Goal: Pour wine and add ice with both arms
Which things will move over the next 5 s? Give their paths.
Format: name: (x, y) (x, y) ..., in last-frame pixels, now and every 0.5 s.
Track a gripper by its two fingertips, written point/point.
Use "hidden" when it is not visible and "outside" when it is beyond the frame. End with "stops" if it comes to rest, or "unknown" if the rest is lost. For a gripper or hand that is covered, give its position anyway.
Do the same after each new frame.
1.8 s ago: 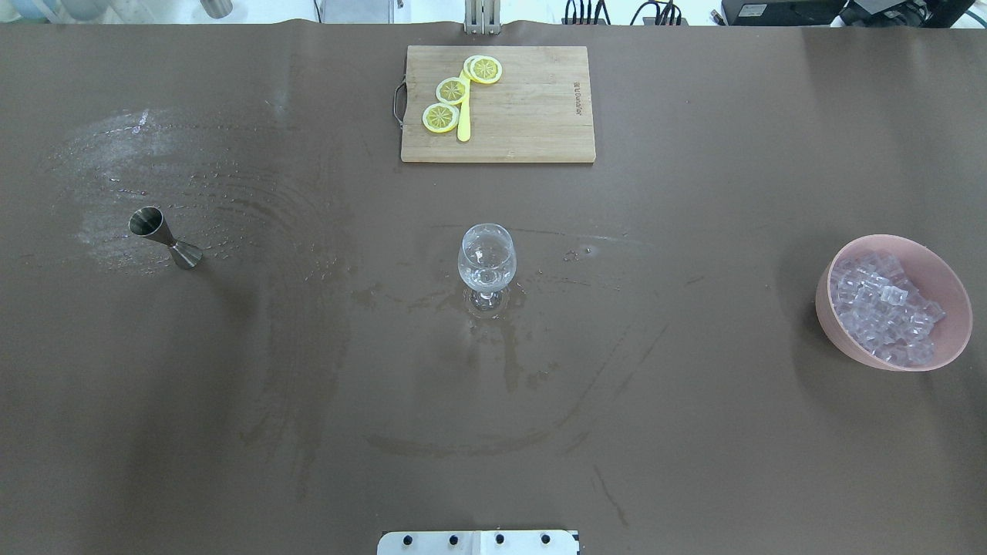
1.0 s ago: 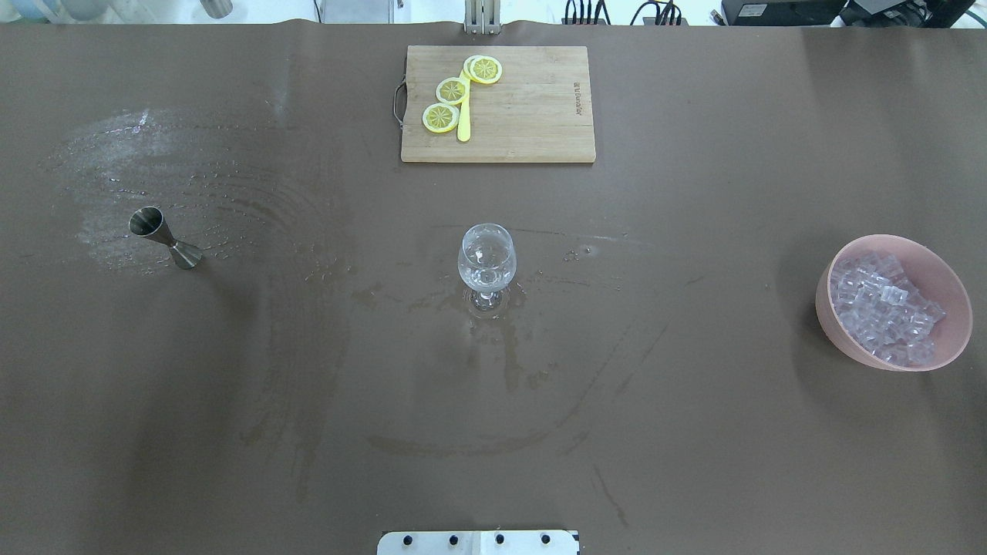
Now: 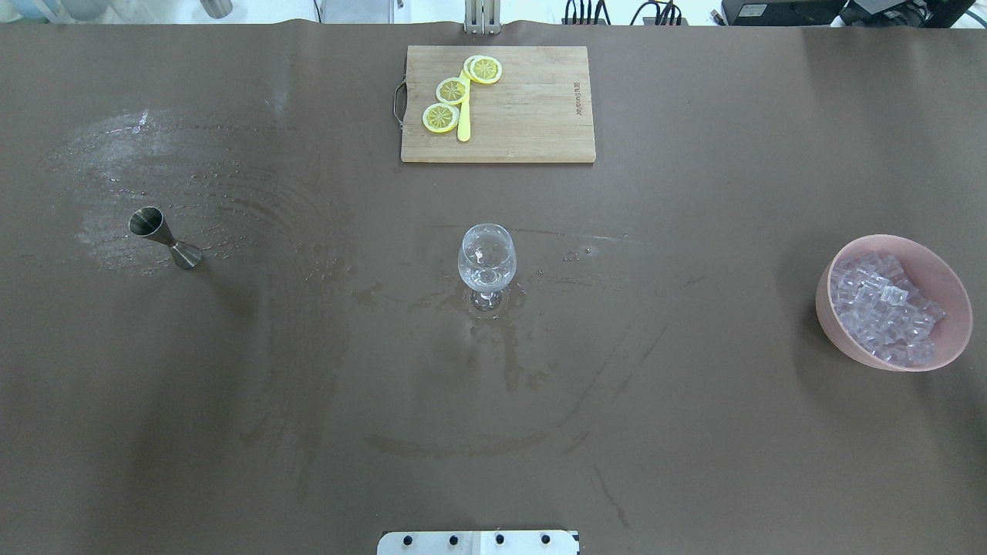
robot's left gripper: outside outside outside outside outside outside/(12, 121) (10, 153)/(74, 174) (48, 182)/(112, 199) (86, 203)/(147, 217) (99, 204)/(159, 215) (119, 209)/(176, 216)

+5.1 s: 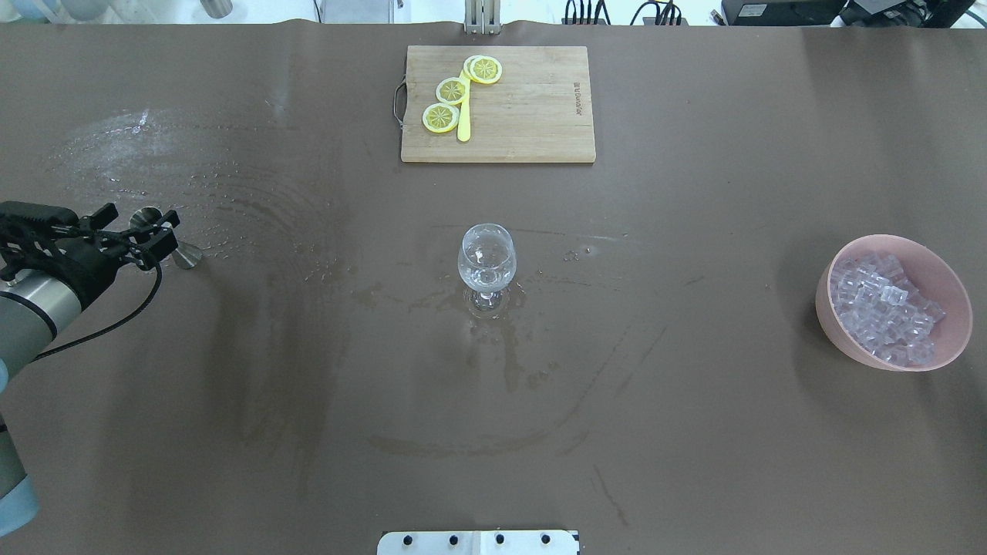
steel jigger: (165, 239) (165, 239) (165, 239) (165, 239) (165, 237) (165, 234) (166, 230) (192, 223) (253, 222) (297, 236) (340, 250)
robot's left gripper: (119, 210)/(176, 217) (138, 218)/(193, 225) (147, 229)/(200, 236) (148, 231)/(200, 238) (167, 228)/(195, 232) (174, 229)/(188, 231) (178, 226)/(190, 228) (204, 216)/(216, 220) (272, 217)/(283, 223) (331, 245)/(340, 252) (372, 251)/(380, 261)

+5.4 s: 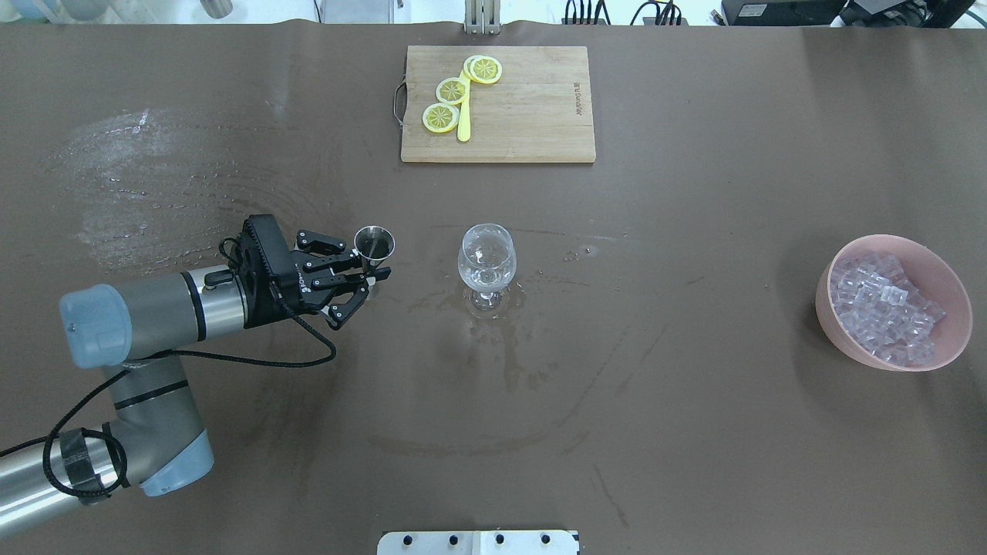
steel jigger: (372, 261) (395, 251) (424, 240) (439, 234) (435, 236) (431, 239) (431, 238) (435, 236) (440, 235) (444, 236) (450, 236)
robot's left gripper: (384, 258)/(390, 270) (398, 254)/(404, 267) (434, 241)/(441, 254) (443, 238)/(449, 252) (434, 242)/(440, 256) (430, 243)/(435, 257) (426, 244)/(432, 258) (431, 240)/(437, 254) (436, 239)/(442, 253) (436, 238)/(442, 252) (439, 231)/(445, 246)

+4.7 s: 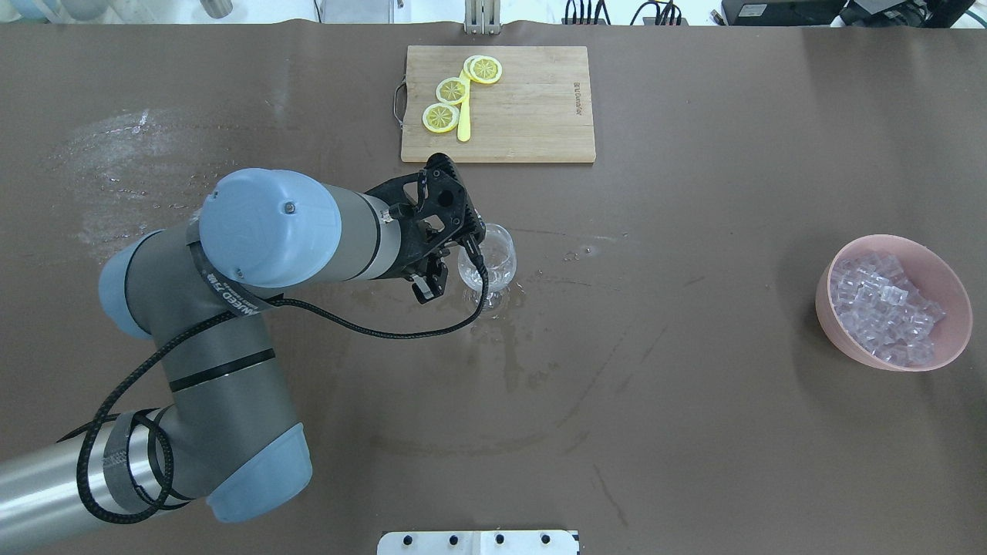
steel jigger: (446, 236) (453, 236) (452, 237) (449, 239) (456, 240) (464, 240) (467, 238) stops

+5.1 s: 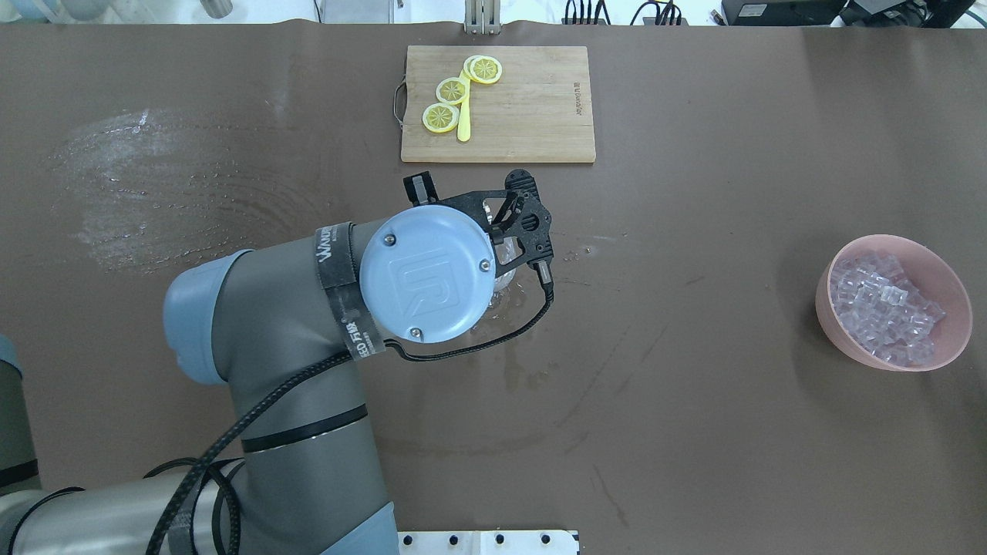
steel jigger: (469, 233) (452, 236) (435, 239) (390, 238) (288, 238) (243, 234) (199, 216) (186, 219) (184, 232) (189, 246) (190, 248)
robot's left gripper: (434, 225)/(439, 241) (448, 231)/(454, 247) (423, 240)/(431, 254) (368, 239)/(377, 252) (284, 245)/(294, 254) (246, 237)/(256, 243) (209, 206)/(219, 209) (190, 210)/(202, 211) (200, 230)/(212, 232) (201, 240)/(212, 243) (200, 242)/(211, 244)

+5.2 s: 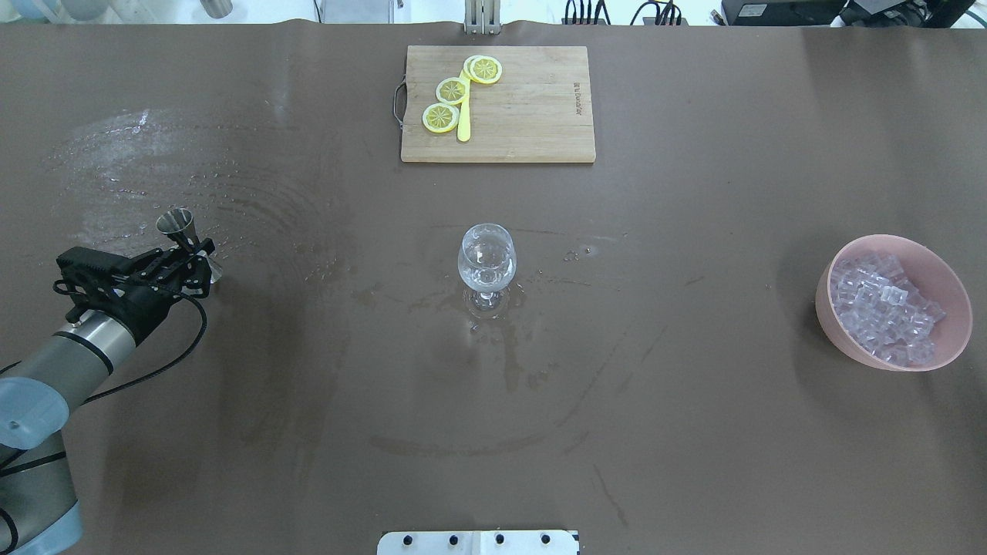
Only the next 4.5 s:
robot's left gripper: (201, 240)/(213, 243) (205, 238)/(217, 240) (202, 238)/(214, 241) (199, 238)/(212, 243) (194, 240)/(213, 246) (184, 239)/(215, 249) (169, 238)/(219, 256) (128, 247)/(179, 265) (81, 275)/(128, 297) (94, 289)/(137, 317)

